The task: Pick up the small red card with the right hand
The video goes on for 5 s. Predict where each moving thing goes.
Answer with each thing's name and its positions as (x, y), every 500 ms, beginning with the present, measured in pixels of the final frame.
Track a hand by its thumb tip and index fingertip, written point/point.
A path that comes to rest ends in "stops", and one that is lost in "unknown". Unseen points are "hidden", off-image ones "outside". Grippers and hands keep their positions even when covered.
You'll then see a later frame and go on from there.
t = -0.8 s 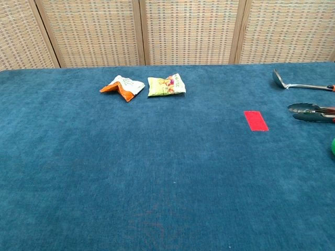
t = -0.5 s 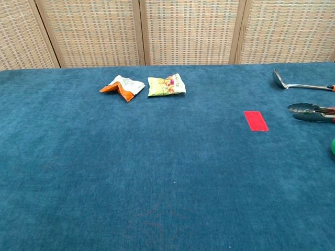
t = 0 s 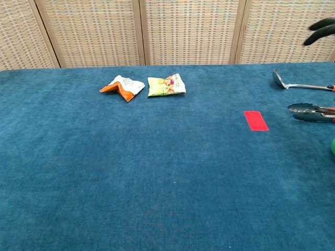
right robot hand: (334, 84)/(304, 44) (275, 124)/(254, 92) (266, 129)/(246, 99) (259, 134)/(240, 106) (259, 129)/(243, 103) (259, 118)/(243, 94) (263, 124)/(249, 104) (265, 129)/(255, 112) (262, 126)/(256, 115) (261, 123)/(261, 119) (259, 119)/(261, 115)

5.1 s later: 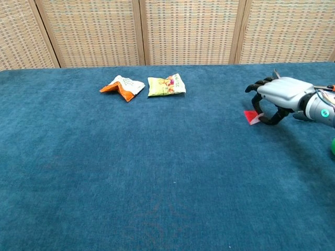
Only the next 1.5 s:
small red card: (253, 118) (258, 74) (274, 67) hidden
right robot hand: (259, 118)/(261, 115) (263, 66)/(263, 51) (280, 56)/(274, 2) outside

